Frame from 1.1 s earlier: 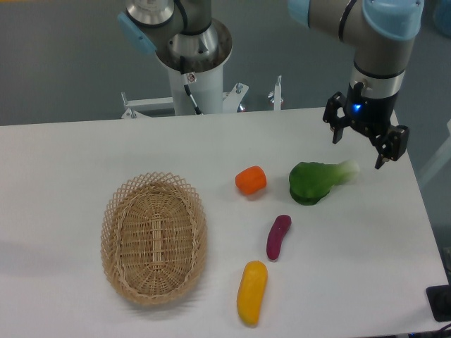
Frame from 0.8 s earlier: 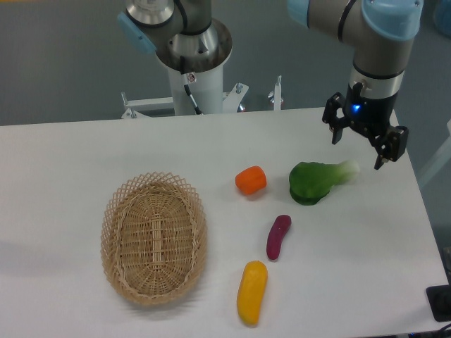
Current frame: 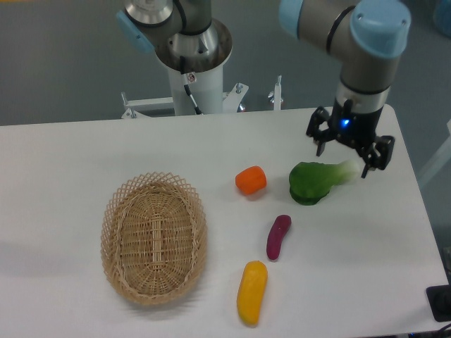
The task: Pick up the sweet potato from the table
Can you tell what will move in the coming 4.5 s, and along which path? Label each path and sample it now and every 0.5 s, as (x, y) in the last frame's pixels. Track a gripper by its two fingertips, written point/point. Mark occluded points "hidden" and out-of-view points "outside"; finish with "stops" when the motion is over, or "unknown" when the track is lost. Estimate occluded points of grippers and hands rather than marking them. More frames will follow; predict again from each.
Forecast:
purple sweet potato: (278, 237) (278, 237) (278, 237) (278, 237) (278, 237) (278, 237) (286, 234) (292, 214) (297, 190) (307, 176)
gripper: (365, 171)/(324, 151) (328, 199)/(289, 182) (308, 219)/(274, 201) (299, 227)/(267, 209) (297, 234)/(265, 216) (289, 232)/(274, 223) (296, 229)/(285, 223) (306, 206)/(293, 198) (309, 180)/(296, 170) (329, 163)/(316, 154)

